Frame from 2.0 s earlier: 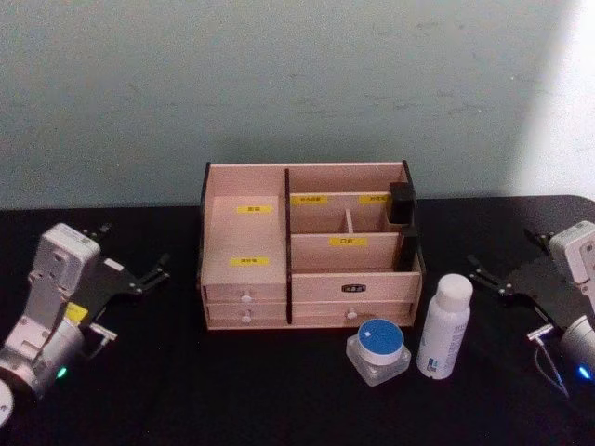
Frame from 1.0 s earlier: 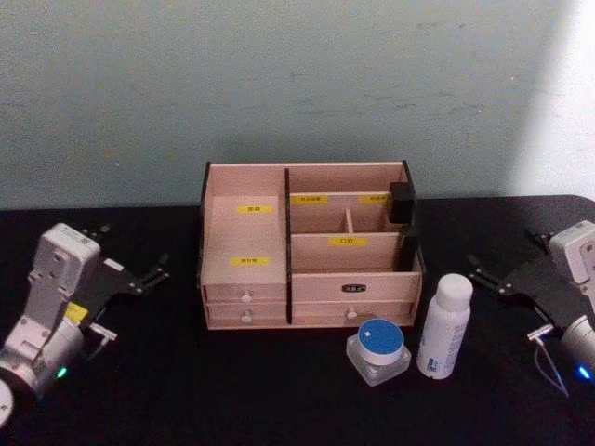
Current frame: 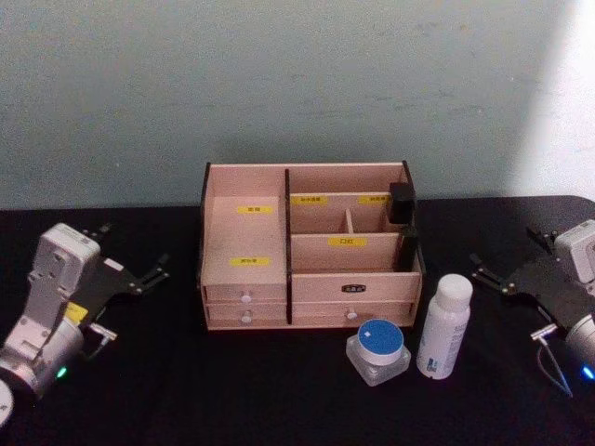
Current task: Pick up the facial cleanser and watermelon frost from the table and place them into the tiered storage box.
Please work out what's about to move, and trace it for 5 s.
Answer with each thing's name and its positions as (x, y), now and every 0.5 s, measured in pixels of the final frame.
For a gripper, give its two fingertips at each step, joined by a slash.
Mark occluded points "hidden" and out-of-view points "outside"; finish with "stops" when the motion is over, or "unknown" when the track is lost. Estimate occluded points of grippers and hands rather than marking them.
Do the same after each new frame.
white bottle: (444, 328) (444, 328) (444, 328) (444, 328) (444, 328) (444, 328) (444, 328) (444, 328) (445, 325) (446, 322) (445, 310)
robot's right gripper: (478, 255)/(532, 225) (493, 282)/(547, 251) (496, 334)/(544, 297) (476, 366)/(517, 325) (442, 355)/(481, 313) (429, 346)/(467, 306) (425, 344)/(464, 304) (426, 342)/(463, 305) (432, 334)/(455, 311) (432, 334)/(455, 311) (442, 317)/(466, 294)

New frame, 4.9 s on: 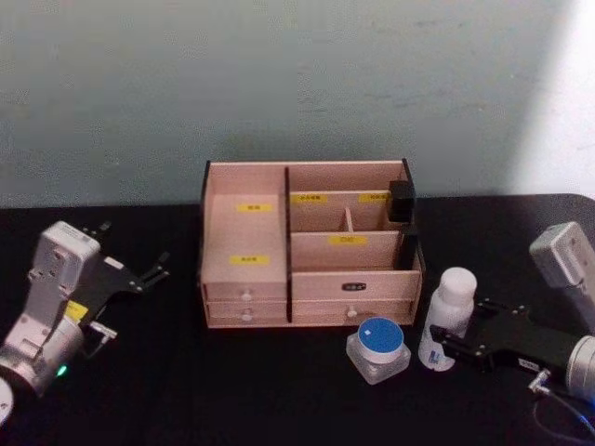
white bottle: (447, 320) (435, 271) (422, 222) (377, 191) (342, 177) (332, 174) (328, 178) (327, 188) (326, 199) (324, 203) (323, 204)
robot's right gripper: (438, 324)/(462, 300) (445, 282)/(470, 258) (411, 222)/(437, 200) (355, 188)/(379, 167) (330, 179)/(354, 160) (320, 176)/(344, 158) (318, 182)/(341, 163) (315, 196)/(337, 178) (315, 208)/(337, 191) (315, 216)/(337, 198) (313, 217)/(339, 197)

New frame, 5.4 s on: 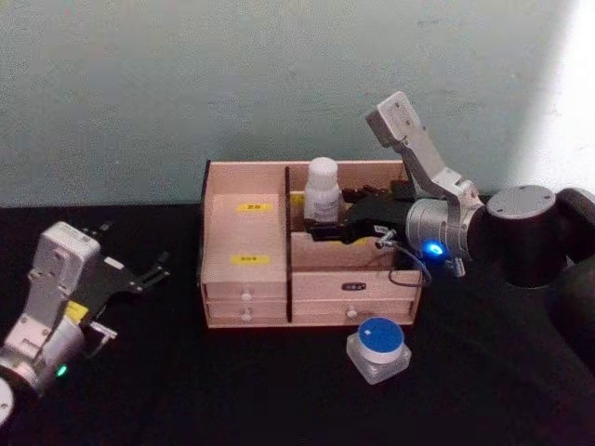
robot's right gripper: (308, 222)/(345, 192) (310, 220)/(348, 189) (345, 247)/(382, 211) (379, 315)/(413, 271) (383, 350)/(415, 308) (372, 359)/(404, 318) (364, 352)/(397, 312) (359, 348)/(391, 310) (359, 348)/(390, 310) (362, 342)/(385, 314) (365, 342)/(388, 314)

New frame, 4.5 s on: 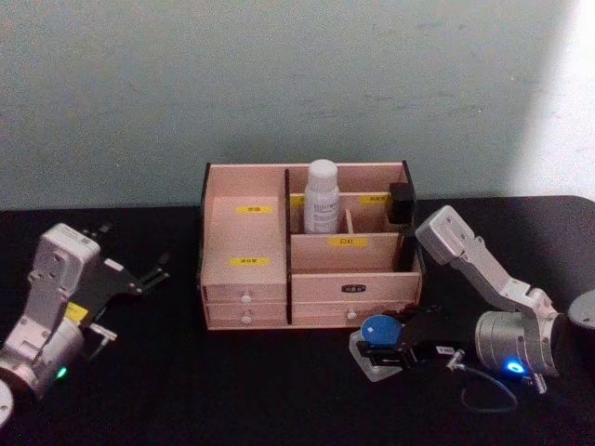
clear jar with blue lid: (379, 348) (382, 350) (377, 332) (345, 284) (312, 259) (281, 242) (249, 224) (247, 225) (250, 228) stops
robot's right gripper: (362, 342)/(385, 314) (365, 342)/(388, 314) (362, 326)/(385, 295) (325, 267)/(350, 238) (275, 228)/(300, 200) (242, 212)/(268, 188) (231, 217)/(257, 194) (231, 219)/(257, 196) (232, 221)/(258, 199) (228, 226)/(264, 195) (227, 222)/(263, 190)

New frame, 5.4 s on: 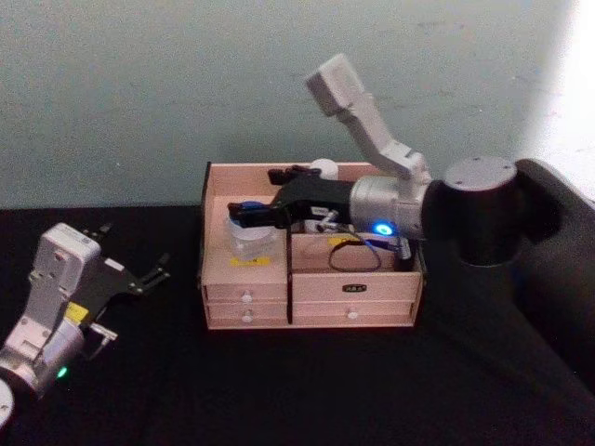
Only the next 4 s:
robot's right gripper: (237, 202)/(275, 168) (313, 163)/(358, 130) (425, 169)/(481, 146) (462, 208)/(520, 190) (447, 242)/(503, 224) (439, 251)/(493, 233) stops

